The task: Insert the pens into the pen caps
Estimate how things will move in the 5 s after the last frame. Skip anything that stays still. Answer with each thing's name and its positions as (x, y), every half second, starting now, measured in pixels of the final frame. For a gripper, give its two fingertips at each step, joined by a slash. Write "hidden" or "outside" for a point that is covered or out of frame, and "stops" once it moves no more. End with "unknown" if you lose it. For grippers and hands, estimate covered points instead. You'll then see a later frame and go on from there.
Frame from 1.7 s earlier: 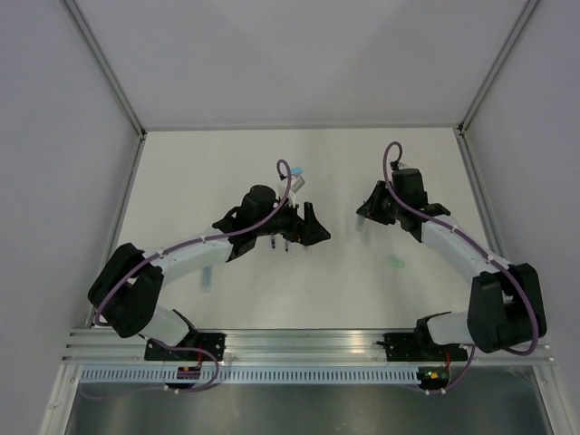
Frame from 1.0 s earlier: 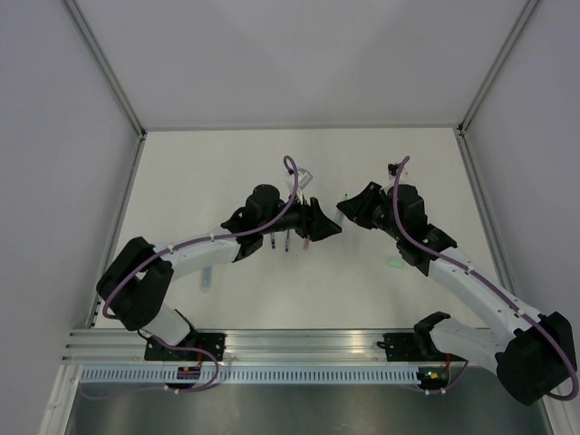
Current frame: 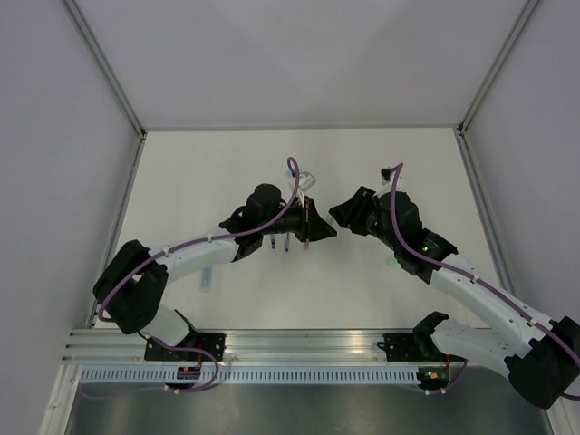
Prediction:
green highlighter: (328, 222) (306, 231) (285, 238) (277, 236) (277, 235) (275, 234) (275, 233) (276, 235) (279, 237) stops
green cap: (395, 263) (395, 263) (395, 263) (395, 263) (395, 263) (396, 262) (395, 259) hidden (307, 193) (295, 203) (284, 215)
robot's left gripper: (335, 232)/(336, 232) (313, 258)/(314, 259) (293, 245)/(294, 246) (286, 241)/(287, 241) (285, 240)/(286, 241) (284, 238)/(285, 239) (283, 238)/(284, 238) (284, 238)/(285, 239) (288, 243)/(289, 244) stops
robot's right gripper: (332, 209)/(342, 212) (353, 181)/(368, 181) (370, 250)/(386, 235) (387, 260)/(396, 242) (389, 267)/(395, 252) (393, 267)/(398, 254) (391, 259)/(393, 254) (348, 164)/(353, 162) (310, 177)/(316, 177) (295, 192)/(301, 192) (284, 204)/(290, 204)

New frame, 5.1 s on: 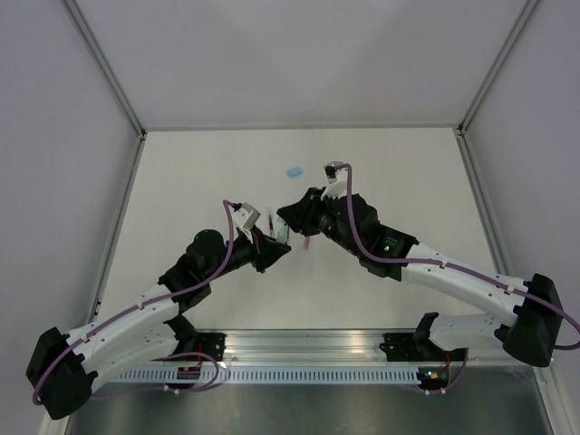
green highlighter: (281, 238) (280, 240) (277, 242) (276, 248) (279, 258) (282, 268) (285, 271) (286, 269) (288, 268) (287, 256) (285, 237)
green cap: (282, 218) (282, 225) (278, 233) hidden hidden (286, 266) (287, 265) (289, 264) (291, 262) (291, 248) (291, 226)
robot's left gripper: (289, 244)/(290, 245) (286, 247)/(288, 248) (284, 247)/(285, 248) (285, 254)/(286, 255) (293, 261)/(294, 262) (296, 272)/(296, 274) (297, 278)/(296, 280) (296, 282)/(295, 284) (303, 274)/(302, 276) (297, 265)/(296, 267) (296, 262)/(296, 264)
robot's right gripper: (281, 209)/(286, 209) (280, 216)/(286, 216) (276, 224)/(281, 223) (268, 238)/(280, 236) (274, 242)/(295, 229) (277, 250)/(290, 233) (275, 252)/(282, 240) (275, 255)/(277, 250) (280, 246)/(283, 242) (286, 242)/(289, 239) (289, 238)/(292, 236)

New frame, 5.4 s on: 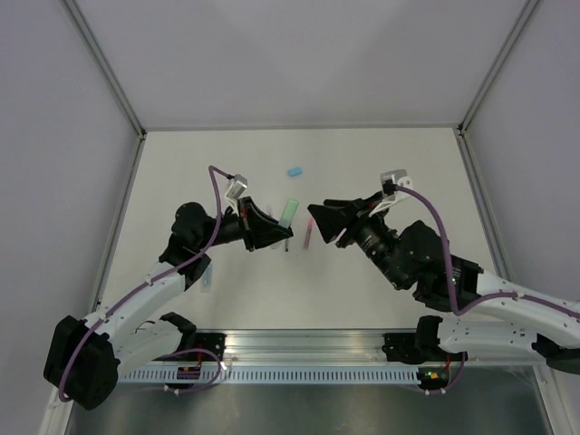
green highlighter: (285, 222) (305, 215) (324, 225) (324, 231) (324, 237) (328, 237) (332, 237) stops
green cap: (291, 208) (309, 203) (326, 211) hidden hidden hidden (338, 226) stops
robot's left gripper: (292, 230)/(293, 231) (315, 221)/(317, 221) (320, 233)/(322, 233) (321, 238)/(327, 238) (317, 237)/(328, 237) (312, 173)/(331, 173) (285, 159)/(303, 163) (287, 163)/(303, 169) (291, 168)/(307, 174) (297, 168)/(312, 173) (302, 171)/(316, 175)
robot's right gripper: (311, 204)/(325, 199) (368, 223)/(386, 222) (383, 225)/(402, 225) (378, 225)/(399, 225) (376, 226)/(398, 225) (372, 227)/(395, 226) (361, 231)/(384, 228) stops

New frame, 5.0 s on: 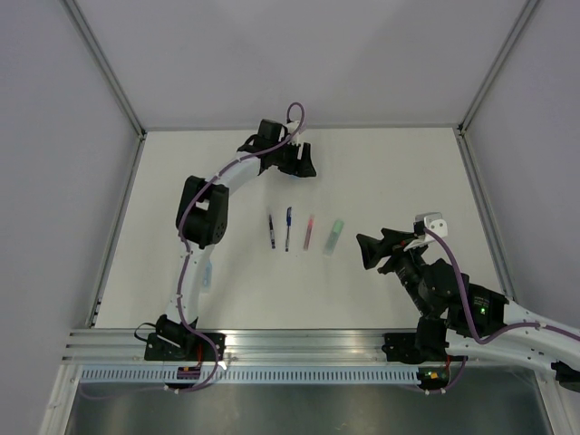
light blue cap: (295, 171) (295, 171) (295, 172) (297, 173) (318, 197) (326, 204) (326, 205) (326, 205) hidden hidden hidden
robot's left gripper: (302, 170)/(316, 175) (301, 154)/(316, 157) (288, 158)/(303, 155) (297, 170)/(310, 164) (321, 196)/(333, 193) (320, 191)/(331, 189) (260, 198)/(279, 197) (245, 231)/(263, 231) (239, 227)/(258, 228) stops
robot's right gripper: (358, 234)/(380, 229) (357, 235)/(380, 229) (357, 236)/(379, 229) (356, 236)/(378, 230) (358, 234)/(381, 228) (358, 215)/(381, 210) (319, 132)/(343, 119) (316, 199)/(327, 187) (319, 202)/(326, 191) (322, 208)/(330, 196) (324, 210)/(330, 199)

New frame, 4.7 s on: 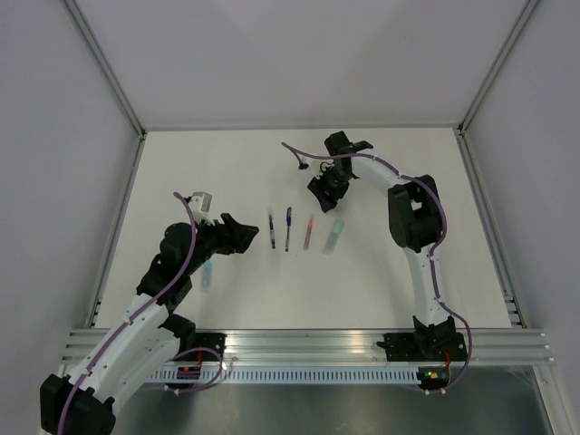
light blue cap: hidden hidden (330, 204) (334, 204) hidden hidden hidden hidden hidden hidden (344, 199)
light blue highlighter: (207, 275) (207, 275) (207, 275) (207, 275) (207, 275) (207, 275) (207, 275) (216, 269) (228, 260) (237, 250) (237, 251)
robot's left gripper: (237, 226)/(257, 227) (237, 226)/(257, 227) (237, 226)/(257, 227) (234, 228)/(254, 227) (213, 237)/(238, 232) (201, 263)/(224, 260) (196, 270)/(216, 268) (210, 275)/(217, 274) (231, 250)/(242, 250) (233, 252)/(246, 252) (236, 253)/(242, 253)
robot's right gripper: (325, 211)/(332, 200) (324, 208)/(330, 199) (326, 205)/(330, 199) (330, 203)/(333, 200) (351, 186)/(356, 184) (351, 182)/(355, 181) (351, 177)/(355, 176) (352, 178)/(356, 177) (351, 187)/(355, 186) (349, 191)/(353, 190) (345, 191)/(349, 190)

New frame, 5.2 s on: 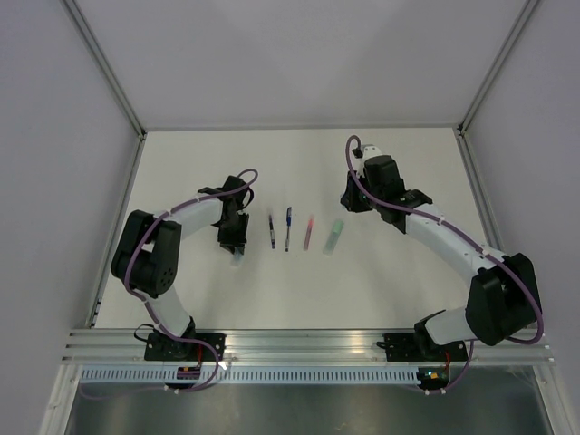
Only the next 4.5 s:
light blue cap: (344, 199) (366, 245) (366, 245) (365, 243) hidden hidden hidden hidden hidden hidden
light blue highlighter: (237, 251) (253, 239) (265, 235) (269, 238) (272, 241) stops
robot's left gripper: (237, 252)/(242, 253) (251, 240)/(257, 240) (266, 241)/(270, 241) (267, 245)/(271, 245) (272, 247)/(276, 248) (275, 248)/(279, 249) (276, 247)/(279, 248) (273, 246)/(280, 248) (281, 247)/(284, 256) (284, 257)/(284, 259)
robot's right gripper: (344, 200)/(348, 200) (363, 240)/(368, 240) (365, 243)/(370, 244) (360, 236)/(374, 238) (326, 199)/(338, 200) (278, 223)/(288, 221) (271, 234)/(280, 232) (273, 233)/(273, 233) (273, 230)/(273, 230) (269, 233)/(269, 233)

